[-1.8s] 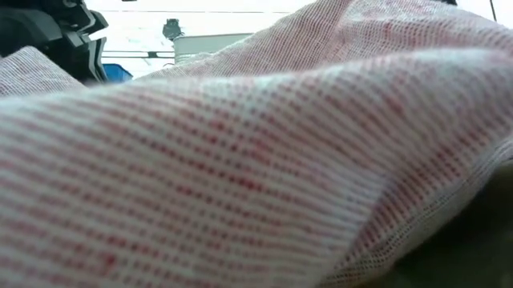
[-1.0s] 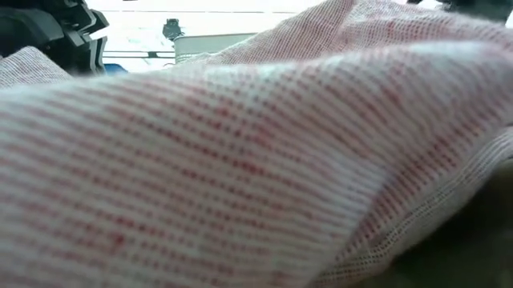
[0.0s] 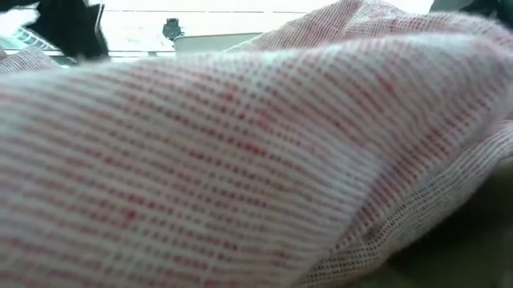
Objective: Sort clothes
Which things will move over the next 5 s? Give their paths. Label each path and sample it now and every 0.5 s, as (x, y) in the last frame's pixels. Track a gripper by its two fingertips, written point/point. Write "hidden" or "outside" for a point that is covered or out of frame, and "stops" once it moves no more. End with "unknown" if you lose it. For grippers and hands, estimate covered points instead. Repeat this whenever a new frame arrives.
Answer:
pink woven shirt: (244, 152) (259, 158) (265, 160) (263, 162) (261, 153) (255, 147) stops
right gripper: (417, 80)/(429, 84) outside outside (385, 52)/(393, 56) outside outside outside outside outside outside outside

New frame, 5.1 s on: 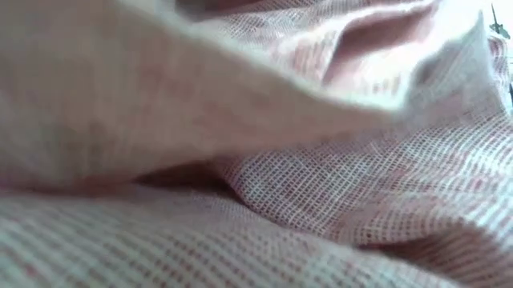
pink woven shirt: (255, 144) (240, 148) (241, 149) (243, 149) (235, 147) (212, 145) (196, 144) (256, 144) (244, 149) (213, 140) (200, 139)

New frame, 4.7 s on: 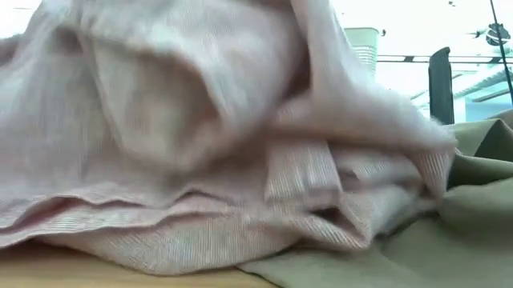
pink woven shirt: (200, 136) (200, 141) (200, 147) (200, 152) (220, 160) (172, 156) (136, 148) (145, 145) (154, 142) (159, 140) (159, 140)
right gripper: outside outside outside outside outside (303, 14)/(321, 22) (214, 50)/(224, 62) outside outside outside outside

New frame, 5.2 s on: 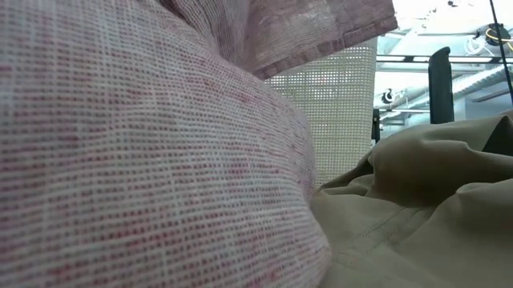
pink woven shirt: (159, 140) (159, 140) (160, 140) (164, 138) (241, 143) (256, 144) stops

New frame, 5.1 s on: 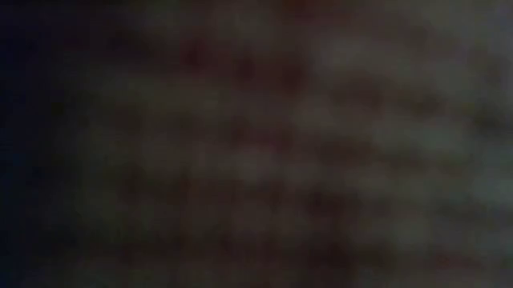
pink woven shirt: (256, 144) (256, 144) (230, 126) (179, 102) (156, 94) (156, 94) (154, 91) (140, 98) (172, 119) (213, 135) (214, 135)
black garment with grey stripes: hidden hidden (341, 162) (326, 161) (318, 161) (319, 162) (321, 161) (323, 161) hidden hidden hidden
right gripper: outside outside outside outside (307, 78)/(293, 16) (285, 88)/(273, 45) outside outside outside outside (192, 76)/(204, 80)

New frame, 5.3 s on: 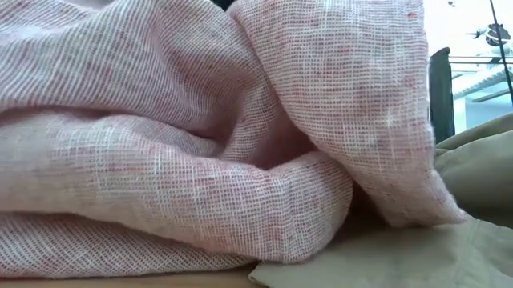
pink woven shirt: (212, 134) (212, 135) (212, 138) (210, 143) (201, 144) (182, 139) (164, 135) (146, 124) (136, 113) (140, 119) (148, 128)
left gripper: outside outside outside outside (133, 87)/(145, 83) (123, 86)/(135, 82) (114, 85)/(126, 81) (108, 84)/(120, 80) outside outside (124, 100)/(140, 96)

